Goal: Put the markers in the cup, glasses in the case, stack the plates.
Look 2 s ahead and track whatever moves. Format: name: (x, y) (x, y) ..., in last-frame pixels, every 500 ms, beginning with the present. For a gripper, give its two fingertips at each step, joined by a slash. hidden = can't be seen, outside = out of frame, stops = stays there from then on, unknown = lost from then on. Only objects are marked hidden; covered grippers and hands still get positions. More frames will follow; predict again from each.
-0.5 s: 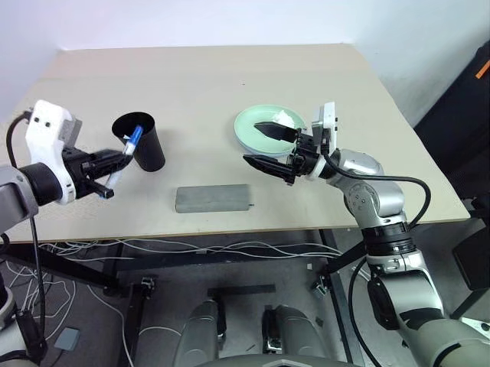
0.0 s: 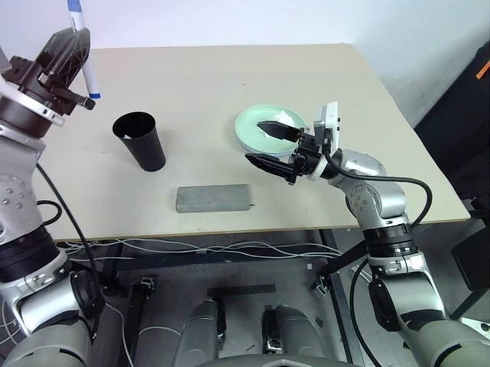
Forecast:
white marker with blue cap: (83, 44) (113, 68) (123, 96) (143, 140) (143, 140)
left gripper: (74, 28)/(87, 30) (106, 56)/(118, 58) (118, 85)/(128, 86) (112, 89)/(140, 96) (103, 90)/(139, 104)
right gripper: (257, 124)/(245, 155) (260, 125)/(247, 156) (263, 126)/(250, 158) (263, 126)/(250, 158) (269, 125)/(256, 156)

